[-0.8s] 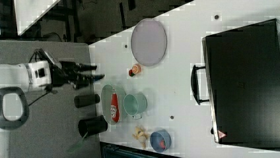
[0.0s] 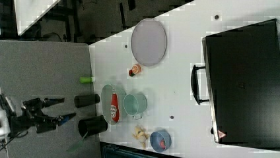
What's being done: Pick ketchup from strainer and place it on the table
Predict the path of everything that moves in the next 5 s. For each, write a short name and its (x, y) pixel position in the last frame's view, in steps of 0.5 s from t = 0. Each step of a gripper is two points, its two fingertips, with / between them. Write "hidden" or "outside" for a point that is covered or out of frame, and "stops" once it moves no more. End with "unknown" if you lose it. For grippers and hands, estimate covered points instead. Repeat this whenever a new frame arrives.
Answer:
red ketchup bottle: (115, 107) (115, 107) (115, 107) (115, 107) (115, 107) (115, 107) (115, 107) (99, 102) (103, 95) (134, 89) (165, 83)
black robot gripper: (76, 114)/(65, 100) (84, 112)/(76, 104) (93, 111)/(86, 109) (103, 111)/(98, 111) (116, 112)/(111, 111) (119, 112)/(115, 111) (119, 113)/(115, 112) (104, 109)/(99, 109) (108, 103)/(104, 103) (140, 99)/(135, 98) (171, 95)/(166, 93)

